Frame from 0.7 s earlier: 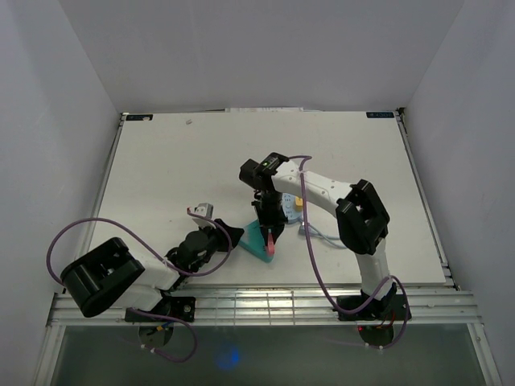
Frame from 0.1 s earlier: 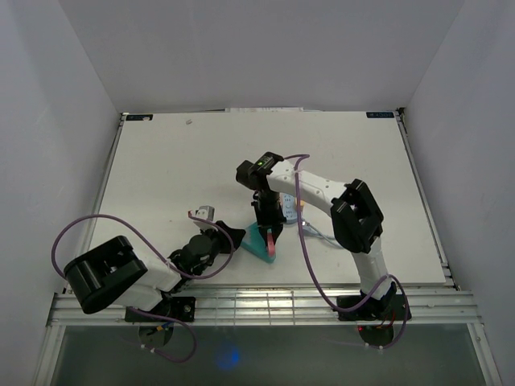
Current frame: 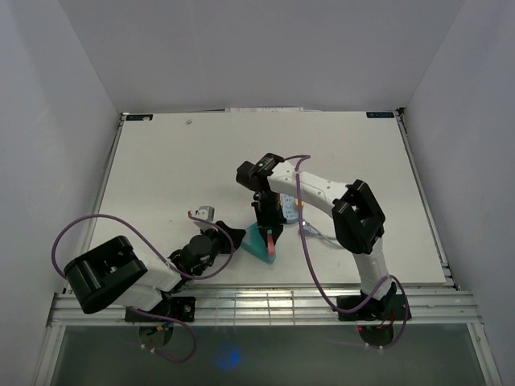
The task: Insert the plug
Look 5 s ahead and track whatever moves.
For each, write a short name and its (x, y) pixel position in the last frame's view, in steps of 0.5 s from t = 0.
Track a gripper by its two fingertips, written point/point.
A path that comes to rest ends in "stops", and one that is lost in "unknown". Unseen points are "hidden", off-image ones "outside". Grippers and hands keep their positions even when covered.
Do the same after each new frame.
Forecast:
robot's left gripper: (240, 231)/(245, 230) (240, 231)/(246, 231) (240, 232)/(246, 232) (243, 236)/(249, 236) (242, 237)/(248, 236) (242, 237)/(248, 237) (240, 236)/(246, 235) (241, 236)/(246, 235) (243, 239)/(249, 238) (239, 244)/(255, 243) (227, 244)/(246, 243)
robot's right gripper: (267, 246)/(272, 245) (266, 247)/(271, 246) (265, 248)/(271, 248) (270, 248)/(275, 248) (269, 249)/(274, 249) (268, 248)/(274, 248) (267, 247)/(272, 247) (264, 251)/(269, 251) (270, 253)/(275, 254) (265, 251)/(277, 253) (256, 240)/(283, 243)

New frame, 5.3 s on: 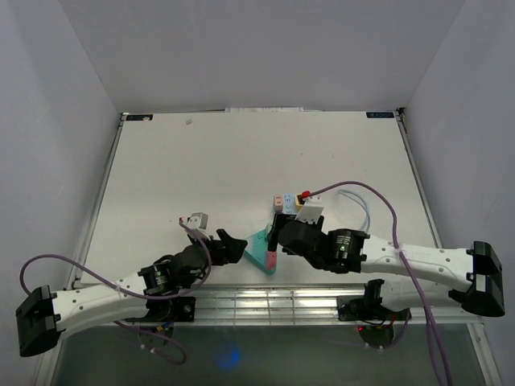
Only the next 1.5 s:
robot's left gripper: (225, 241)/(245, 241) (221, 244)/(243, 246) (216, 240)/(238, 243) (213, 237)/(235, 240)
robot's right gripper: (269, 236)/(296, 237) (294, 243)/(321, 240) (304, 238)/(330, 231) (305, 237)/(329, 229)

